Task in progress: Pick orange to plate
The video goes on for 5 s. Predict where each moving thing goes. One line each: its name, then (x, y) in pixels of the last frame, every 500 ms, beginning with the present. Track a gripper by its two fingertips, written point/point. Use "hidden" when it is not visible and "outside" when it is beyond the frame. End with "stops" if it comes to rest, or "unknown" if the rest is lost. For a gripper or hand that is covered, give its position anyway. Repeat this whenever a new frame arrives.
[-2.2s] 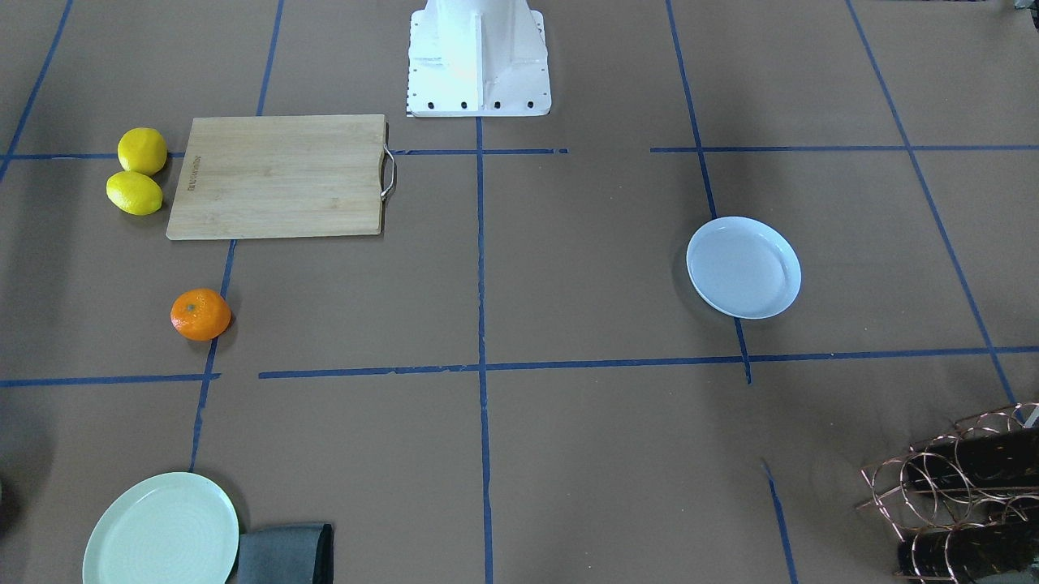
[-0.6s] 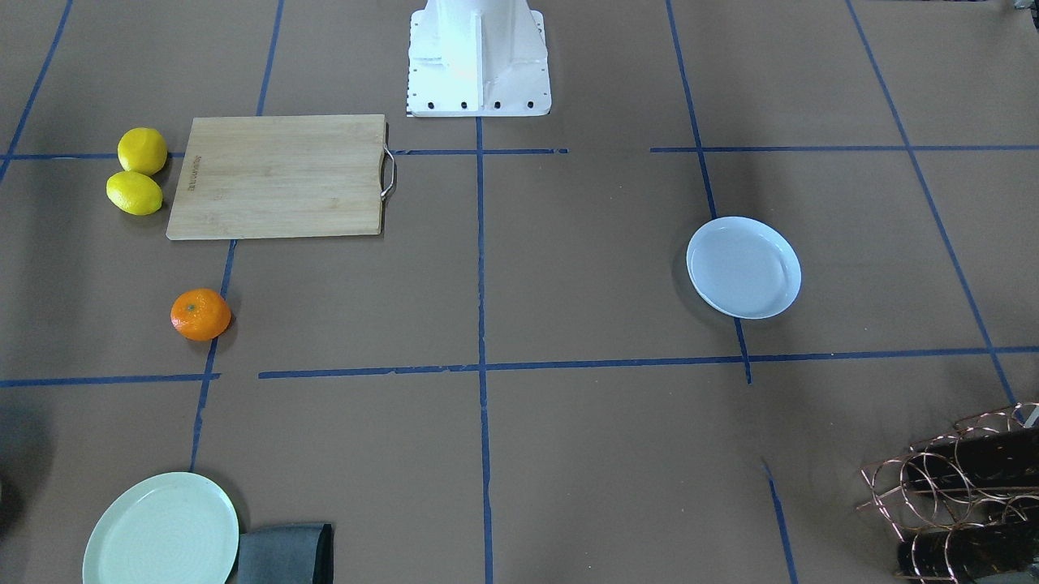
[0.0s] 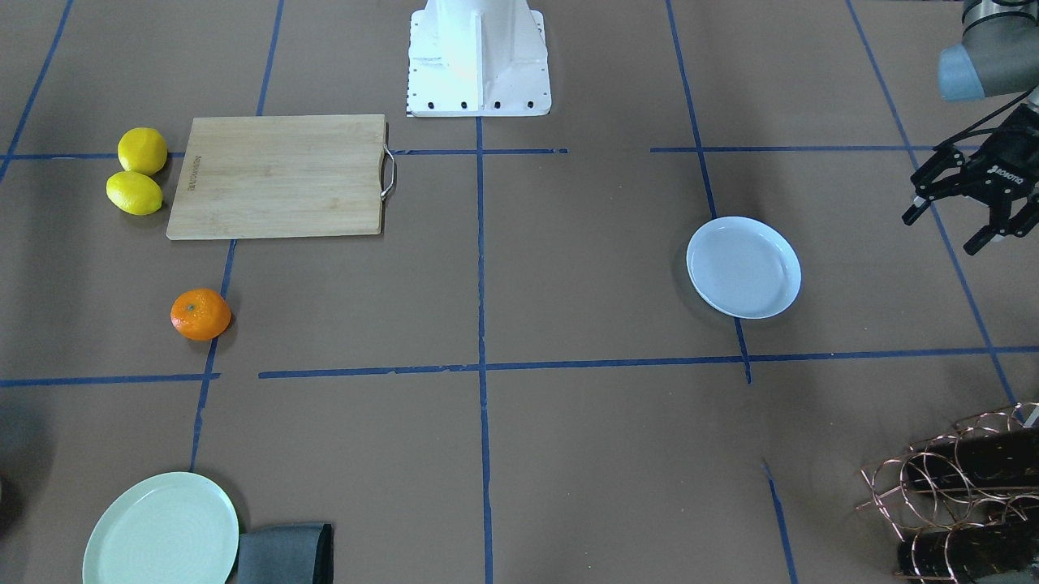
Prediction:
light blue plate: (744, 268) (744, 268) (744, 268) (740, 268) (709, 268) (678, 269) (621, 277) (523, 301) (497, 306) (472, 311) (472, 311)
robot's left gripper: (967, 251)/(909, 223) (873, 269)/(823, 258) (831, 273)/(801, 268) (816, 280)/(790, 276) (800, 286)/(790, 284) (779, 278)/(778, 278) (685, 295)/(683, 294) (556, 313)/(555, 313) (531, 316)/(530, 315) (550, 318)/(524, 312) (671, 305)/(607, 286)

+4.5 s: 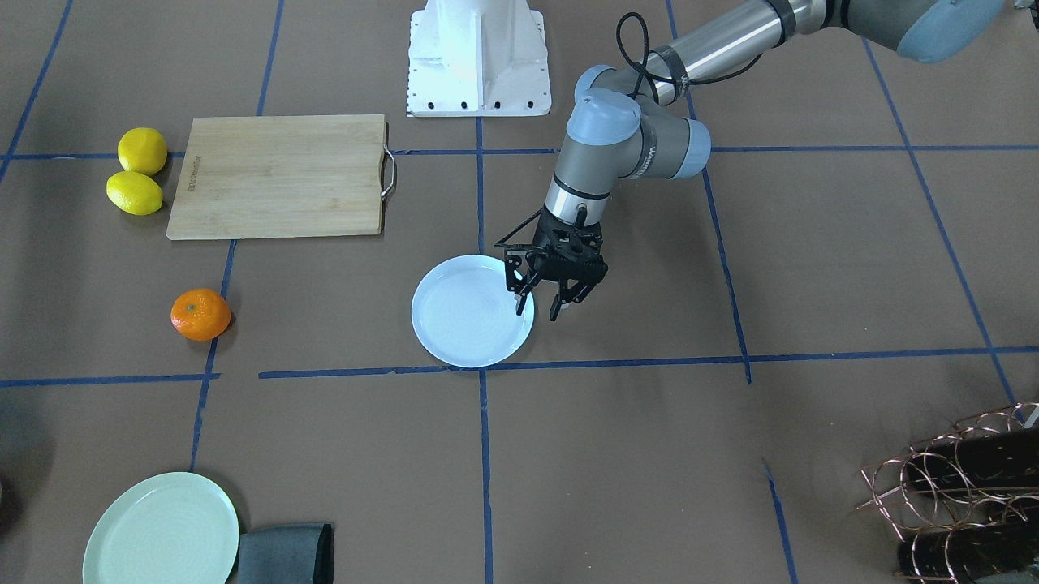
orange: (200, 315) (200, 315) (200, 315) (200, 315) (200, 315) (200, 315) (200, 315) (200, 315) (200, 315) (245, 313) (316, 310)
robot's left gripper: (546, 317)/(525, 313) (659, 307)/(595, 288) (915, 286)/(836, 266) outside outside stops
robot's right gripper: outside outside outside outside outside (136, 272)/(61, 298) (225, 304)/(159, 324) (232, 313)/(168, 331) (234, 317)/(171, 333) (240, 316)/(185, 330) (333, 315)/(285, 326)

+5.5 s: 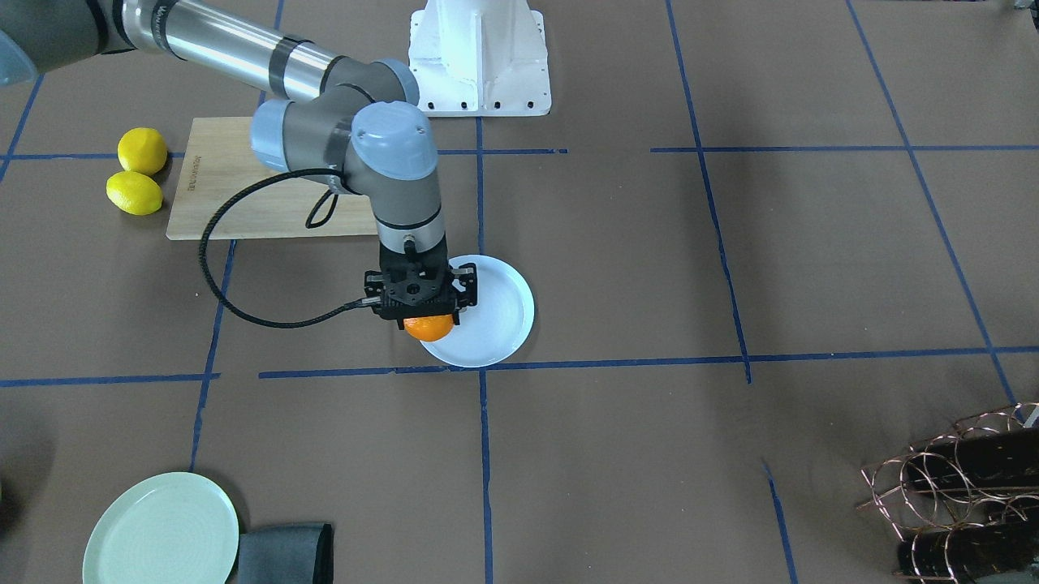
orange: (429, 315) (462, 309) (470, 303) stops
robot's right gripper: (453, 321)/(405, 326) (486, 315)/(440, 317) (501, 306)/(447, 309) (495, 316)/(434, 320) (354, 319)/(280, 334) (86, 307)/outside outside outside outside stops

